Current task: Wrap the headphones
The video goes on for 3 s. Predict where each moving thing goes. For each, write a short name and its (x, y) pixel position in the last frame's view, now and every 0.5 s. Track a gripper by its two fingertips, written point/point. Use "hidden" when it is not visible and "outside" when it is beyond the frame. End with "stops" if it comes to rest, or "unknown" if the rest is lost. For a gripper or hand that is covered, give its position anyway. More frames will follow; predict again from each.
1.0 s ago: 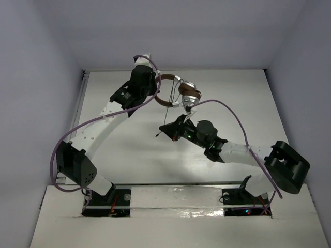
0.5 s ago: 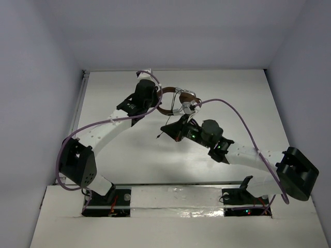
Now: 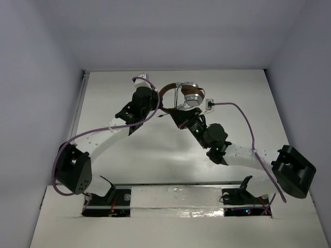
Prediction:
brown and silver headphones: (183, 97) (186, 97) (187, 98) (187, 99) (187, 100) (188, 102) (189, 104)
robot's left gripper: (160, 98)/(162, 97) (164, 98)/(166, 97) (165, 99)/(167, 99) (162, 97)/(164, 97) (166, 100)/(168, 100) (167, 100)/(169, 99) (168, 102)/(170, 102)
robot's right gripper: (169, 108)/(169, 108) (183, 101)/(183, 101) (180, 98)/(180, 98) (169, 102)/(171, 103) (167, 107)/(170, 108) (167, 109)/(175, 112) (186, 119)/(194, 120)

